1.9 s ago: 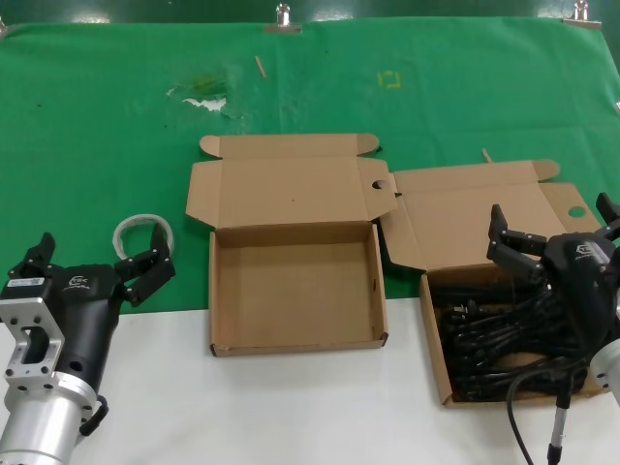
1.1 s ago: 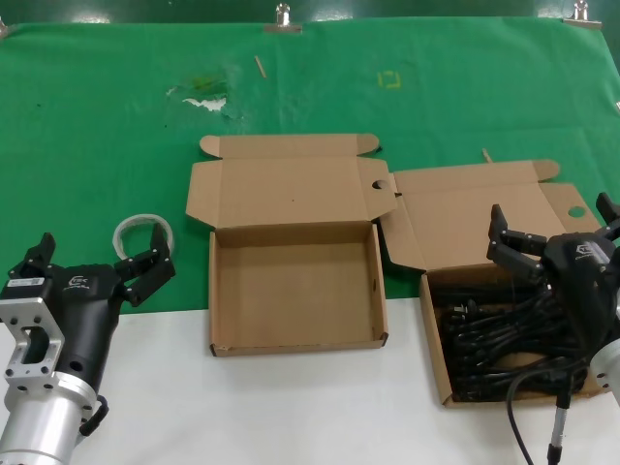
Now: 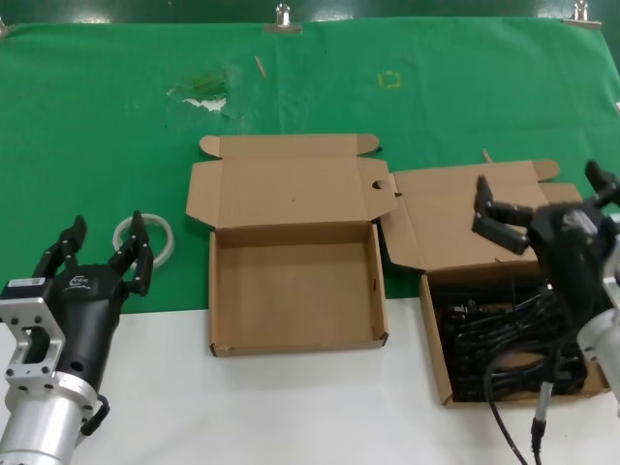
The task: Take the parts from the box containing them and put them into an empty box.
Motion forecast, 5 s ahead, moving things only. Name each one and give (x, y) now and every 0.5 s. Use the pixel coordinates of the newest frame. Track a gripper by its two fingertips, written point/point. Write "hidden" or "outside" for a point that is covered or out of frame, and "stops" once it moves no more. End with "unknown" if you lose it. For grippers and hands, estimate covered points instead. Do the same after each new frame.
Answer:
bundled black power cable: (515, 326) (515, 326) (515, 326) (515, 326) (515, 326) (515, 326) (515, 326) (515, 328) (514, 329) (509, 332) (503, 314)
robot's left gripper: (80, 220)/(135, 216) (95, 216)/(122, 214) (105, 214)/(114, 213) stops
robot's right gripper: (480, 181)/(585, 164) (391, 167)/(472, 85) (407, 241)/(404, 130) (500, 318)/(450, 228) (543, 360)/(480, 278) (536, 377)/(474, 300) (535, 381)/(478, 305) (524, 372)/(477, 306) (509, 368)/(481, 328) (492, 354)/(481, 338) (484, 333)/(476, 319)

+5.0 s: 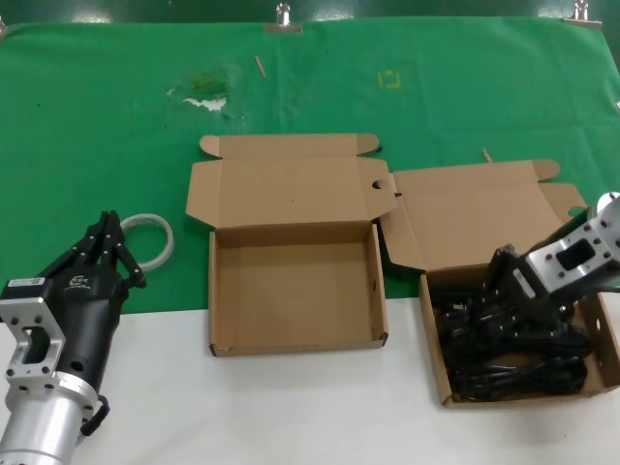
bundled black power cable: (503, 314) (465, 275) (390, 246) (324, 240) (312, 248) (311, 259) (316, 263) (310, 265) (293, 274) stops
robot's right gripper: (484, 333)/(476, 319) (448, 287)/(444, 276) (376, 258)/(372, 248) (304, 249)/(300, 239) (294, 256)/(290, 246) (302, 272)/(298, 264) (304, 277)/(300, 268) (302, 278)/(296, 266) (311, 292)/(298, 265) (319, 302)/(295, 252) (307, 309)/(280, 229)

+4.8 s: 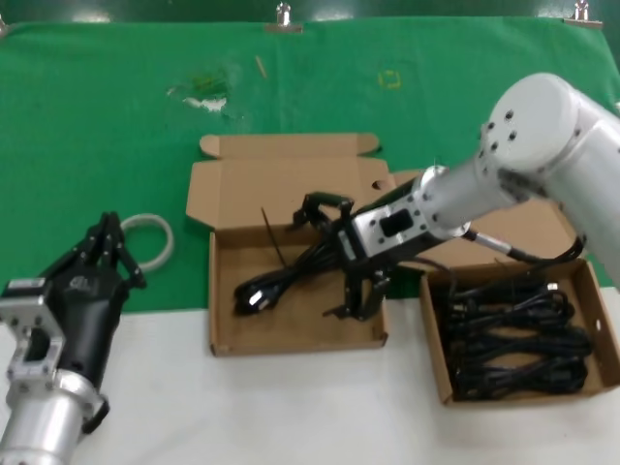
robot's left gripper: (106, 214)/(114, 213) (103, 215)/(117, 213) (87, 218)/(131, 215) (66, 226)/(148, 220) (55, 231)/(156, 224) stops
robot's right gripper: (315, 302)/(290, 249) (282, 302)/(271, 210) (268, 272)/(294, 180) (303, 236)/(363, 161) (380, 213)/(465, 166) (473, 209)/(572, 191) stops

